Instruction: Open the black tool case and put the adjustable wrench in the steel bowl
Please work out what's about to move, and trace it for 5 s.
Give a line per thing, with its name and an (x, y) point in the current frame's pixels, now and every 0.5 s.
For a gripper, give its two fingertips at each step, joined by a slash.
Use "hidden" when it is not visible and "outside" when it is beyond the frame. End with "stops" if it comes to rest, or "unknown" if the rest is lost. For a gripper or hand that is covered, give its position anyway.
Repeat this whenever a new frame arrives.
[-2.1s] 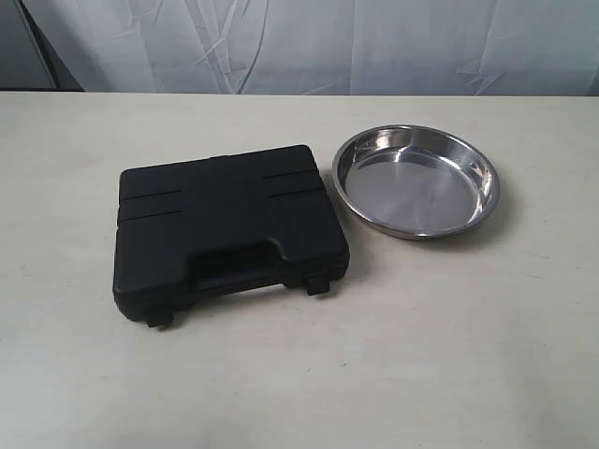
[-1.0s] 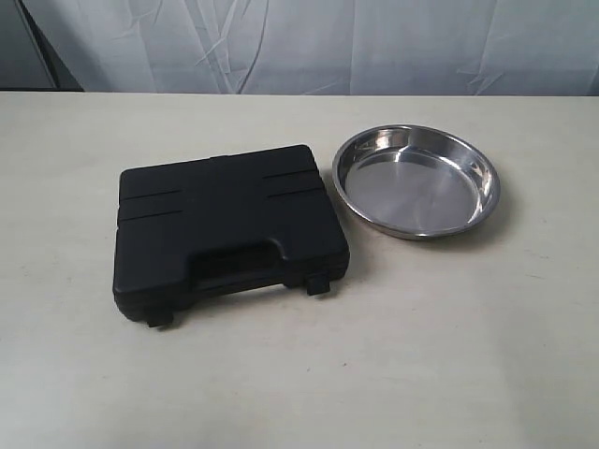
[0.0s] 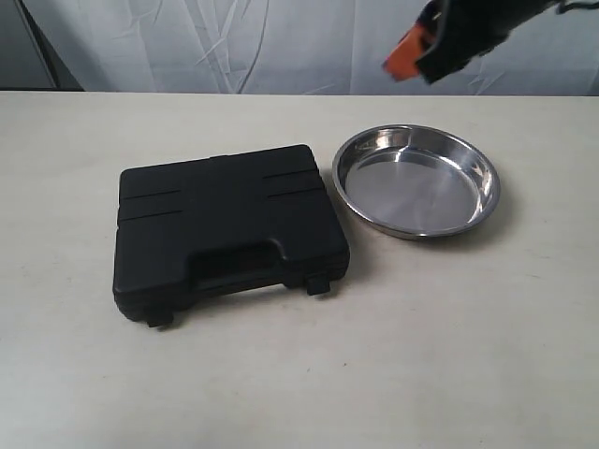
robot's right gripper: (386, 67)/(400, 48) (269, 236)/(268, 200) (242, 295)/(239, 258) (237, 295)/(234, 259) (237, 300)/(234, 265) (236, 294)/(234, 269) (239, 290)/(238, 275) (237, 282)/(235, 266) (233, 262)/(231, 247) (227, 244)/(224, 228) (228, 243)/(226, 227)

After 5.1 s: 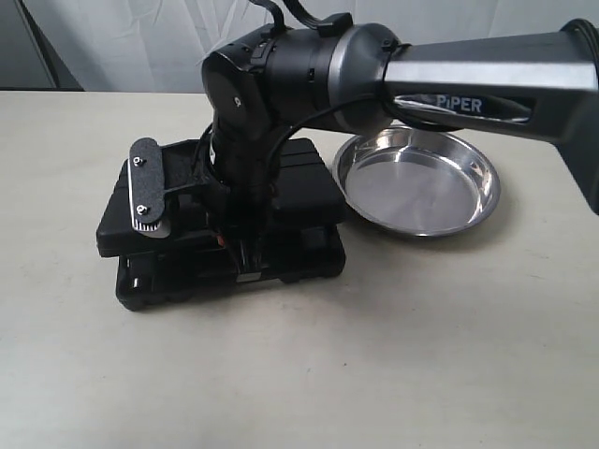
black tool case: (224, 222) (223, 221) (222, 217) (220, 211) (216, 207) (213, 203) (210, 200) (210, 200) (210, 200) (210, 198) (211, 193)
robot's left gripper: (0, 358)/(1, 358) (0, 358)/(1, 357) outside outside outside outside outside outside (84, 237)/(84, 237) (93, 220)/(93, 220) (95, 207)/(95, 207)
robot's right gripper: (228, 243)/(226, 227) (226, 241)/(224, 225) (230, 234)/(227, 218) (220, 209)/(217, 194) (204, 177)/(202, 164) (198, 157)/(196, 145) (196, 154)/(195, 143) (196, 154)/(194, 142) (196, 154)/(194, 142) (195, 151)/(193, 139) (196, 144)/(195, 132)

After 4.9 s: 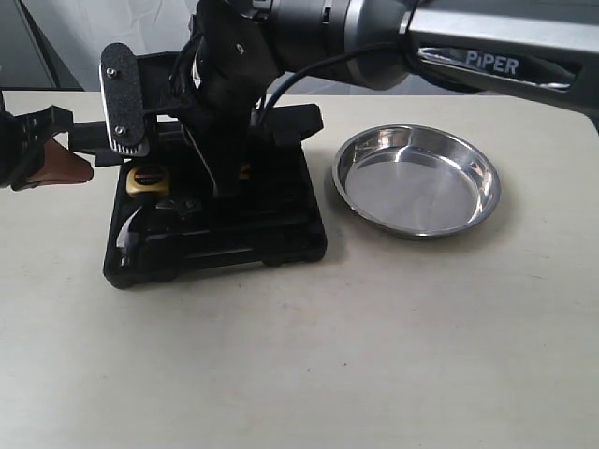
black tool case: (211, 195) (211, 188) (211, 182) (212, 179) (213, 180) (213, 179) (214, 177) (215, 171) (219, 155) (221, 161) (223, 173)
robot's left gripper: (94, 212)/(94, 211) (98, 194)/(98, 193) (101, 165)/(101, 165) (98, 148)/(98, 148) (98, 147)/(98, 146) (96, 141)/(96, 141) (96, 141)/(96, 141) (96, 141)/(97, 141) (97, 142)/(97, 142) (97, 143)/(97, 143) (85, 124)/(86, 124)
robot's right gripper: (195, 146)/(194, 135) (193, 134)/(192, 123) (191, 116)/(190, 106) (198, 96)/(197, 85) (222, 87)/(226, 56) (206, 144)/(207, 144) (206, 117)/(207, 116) (220, 103)/(220, 103) (234, 58)/(234, 57) (253, 56)/(254, 56) (277, 78)/(277, 77)

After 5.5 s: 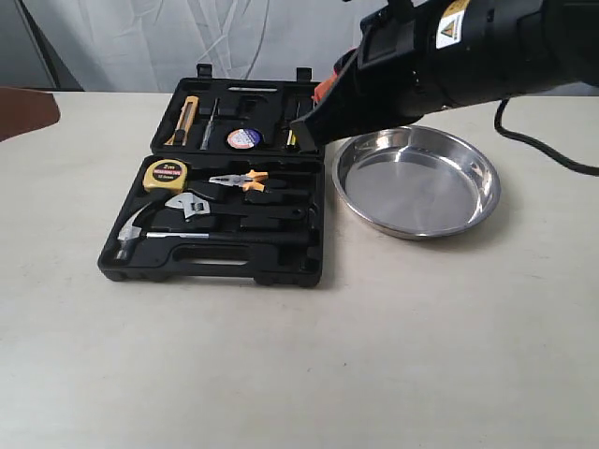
robot's left gripper: (52, 150)/(52, 150) outside outside outside outside stops
robot's right gripper: (320, 100)/(321, 100) (329, 126)/(329, 126) (326, 112)/(326, 112) (323, 100)/(323, 100) (246, 139)/(246, 139) (184, 181)/(184, 181) (149, 173)/(149, 173) (163, 132)/(163, 132) (210, 115)/(210, 115) (239, 124)/(239, 124) (272, 155)/(272, 155)

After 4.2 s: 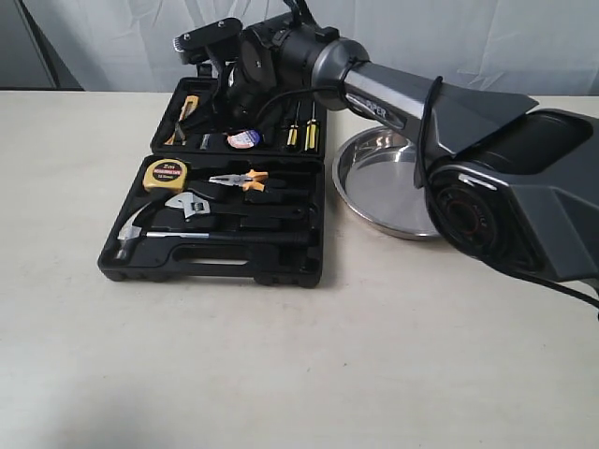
robot's right gripper: (227, 126)/(227, 126) (257, 136)/(257, 136) (276, 164)/(276, 164) (232, 180)/(232, 180) (156, 176)/(156, 176) (160, 125)/(160, 125) (205, 188)/(216, 180) (219, 196)/(236, 171) (218, 201)/(233, 165) (215, 221)/(229, 185) (220, 216)/(231, 180)

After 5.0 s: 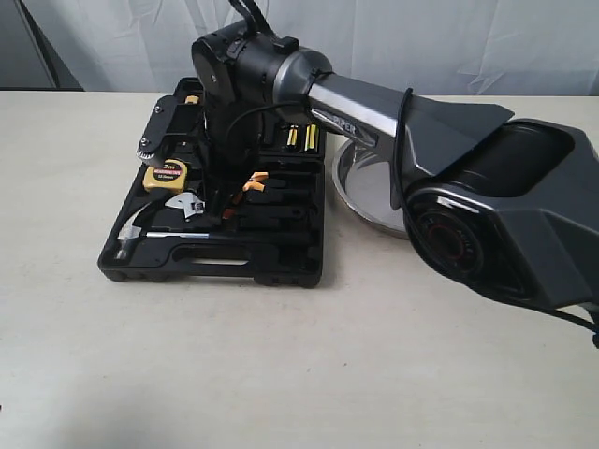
robot's right gripper: (220, 216)/(231, 180) (221, 212)/(232, 175) (219, 214)/(226, 177) (219, 224)/(224, 187) (222, 230)/(227, 194) (224, 219)/(226, 204) (223, 218)/(226, 203) (218, 195)/(218, 195) (220, 199)/(220, 197) (218, 217)/(224, 192) (223, 228)/(228, 205)

